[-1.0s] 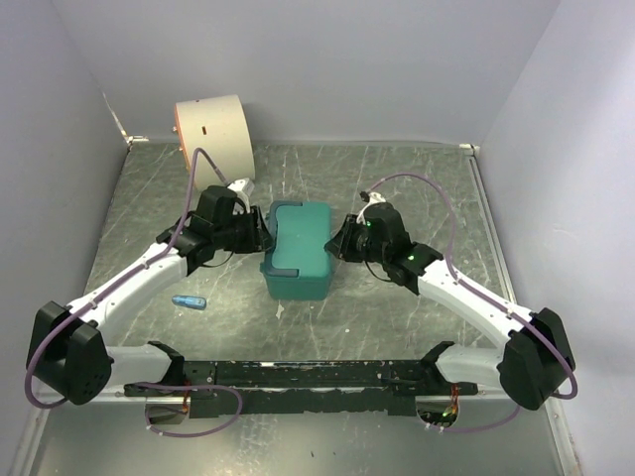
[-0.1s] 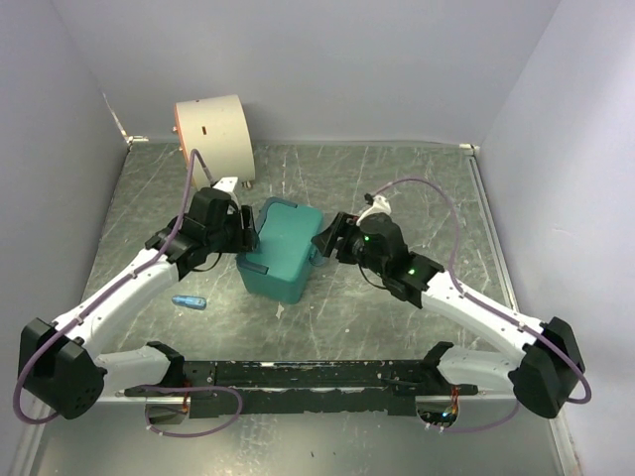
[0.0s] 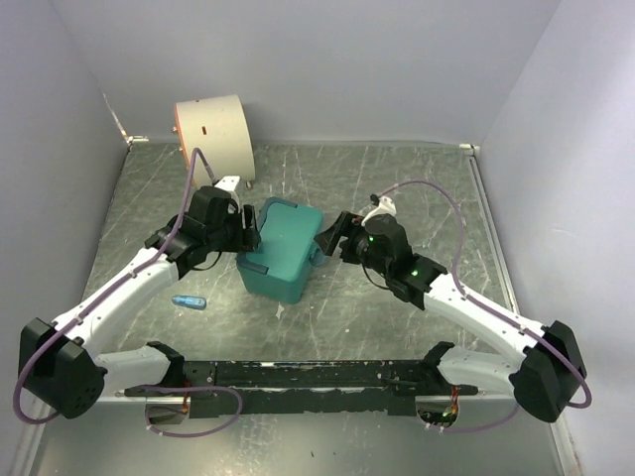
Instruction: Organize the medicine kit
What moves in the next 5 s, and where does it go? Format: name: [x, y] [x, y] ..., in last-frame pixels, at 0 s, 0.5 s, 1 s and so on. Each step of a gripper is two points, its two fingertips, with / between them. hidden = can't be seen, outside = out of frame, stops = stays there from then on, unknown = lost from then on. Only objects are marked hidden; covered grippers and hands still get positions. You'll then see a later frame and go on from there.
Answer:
robot's right gripper: [316, 237]/[339, 243] [315, 244]/[337, 254] [306, 245]/[325, 257] [305, 247]/[317, 257] [307, 246]/[317, 254] [303, 244]/[314, 251] [304, 243]/[313, 249] [305, 242]/[314, 247] [316, 234]/[330, 240] [325, 249]/[335, 251] [320, 250]/[328, 251]

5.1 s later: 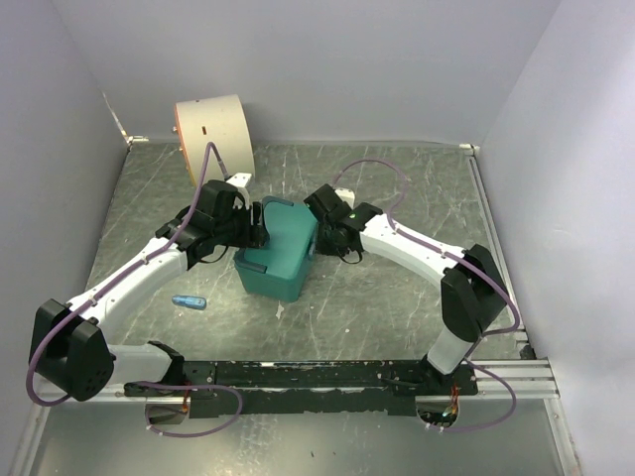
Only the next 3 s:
robot's left gripper: [248, 235]/[268, 238] [249, 235]/[267, 238] [250, 234]/[269, 236] [193, 221]/[228, 222] [140, 233]/[179, 234] [86, 247]/[128, 242] unknown
robot's right gripper: [319, 251]/[327, 252] [316, 251]/[323, 252] [323, 246]/[330, 248] [370, 246]/[387, 251] [406, 226]/[443, 236] [441, 226]/[480, 239] unknown

